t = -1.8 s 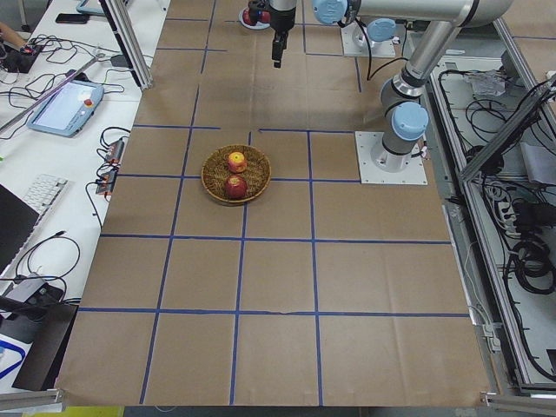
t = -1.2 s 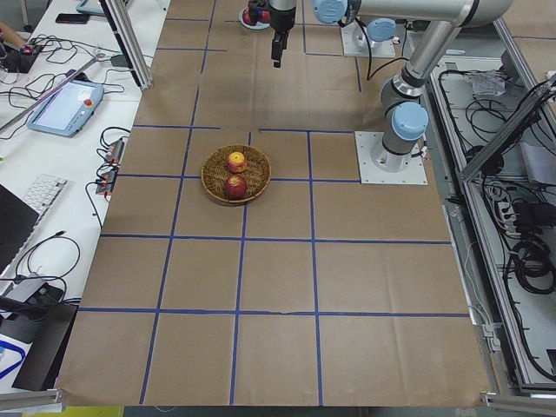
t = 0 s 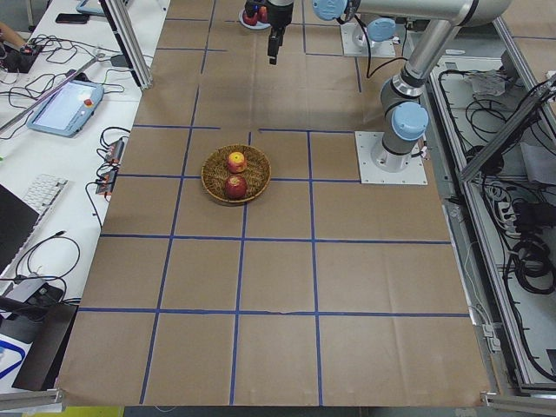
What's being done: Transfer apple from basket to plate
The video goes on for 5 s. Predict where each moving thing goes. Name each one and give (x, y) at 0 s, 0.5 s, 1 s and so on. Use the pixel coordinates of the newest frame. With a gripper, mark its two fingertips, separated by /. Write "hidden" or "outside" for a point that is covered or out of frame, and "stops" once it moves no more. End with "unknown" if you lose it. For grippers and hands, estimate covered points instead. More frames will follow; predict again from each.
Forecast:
red and yellow apple: (237, 162) (237, 162) (237, 162) (237, 162) (237, 162) (237, 162) (237, 162) (235, 157) (235, 135) (244, 91) (249, 83)
robot's left gripper: (273, 65)/(278, 48) (266, 81)/(272, 64) (252, 114)/(258, 98) (236, 147)/(244, 131) (230, 160)/(238, 143) (234, 167)/(241, 151) (236, 171)/(243, 154) (235, 171)/(240, 157) (231, 142)/(233, 132) (244, 98)/(244, 89) (253, 81)/(254, 72)

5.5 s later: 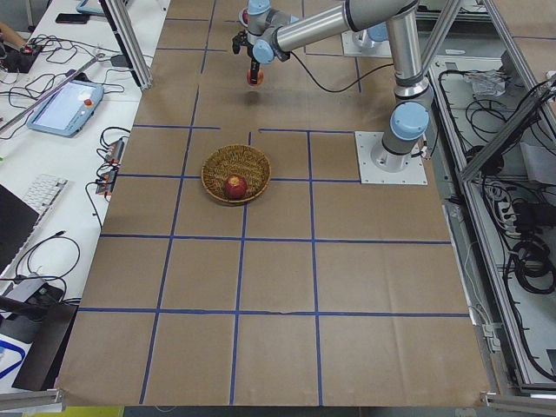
robot's left gripper: (254, 84)/(255, 76) (250, 88)/(252, 79) (250, 89)/(253, 79) (251, 74)/(254, 61) (264, 57)/(268, 42) (290, 61)/(291, 45) (296, 80)/(296, 62) (296, 82)/(295, 64) (297, 85)/(296, 67) stops
robot's right gripper: outside outside outside outside outside outside (259, 13)/(263, 1) (251, 48)/(255, 36) (247, 75)/(252, 62) (249, 88)/(253, 75) (250, 91)/(253, 81)

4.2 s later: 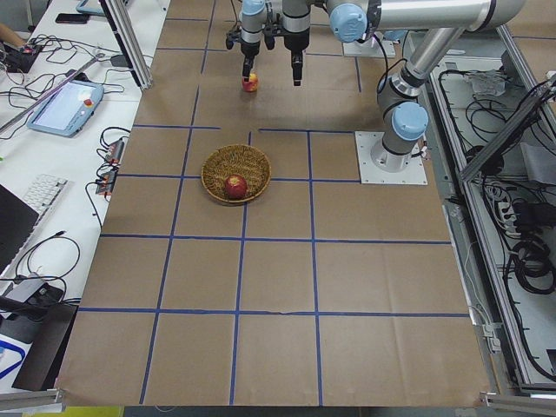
red and yellow apple: (250, 83) (249, 81) (249, 79) (249, 48) (250, 15) hidden hidden hidden hidden hidden hidden
robot's right gripper: (248, 83)/(252, 70) (250, 91)/(254, 79) (249, 89)/(251, 80) (247, 64)/(250, 56) (251, 14)/(252, 6) outside outside (260, 4)/outside (260, 6)/outside (258, 6)/outside outside

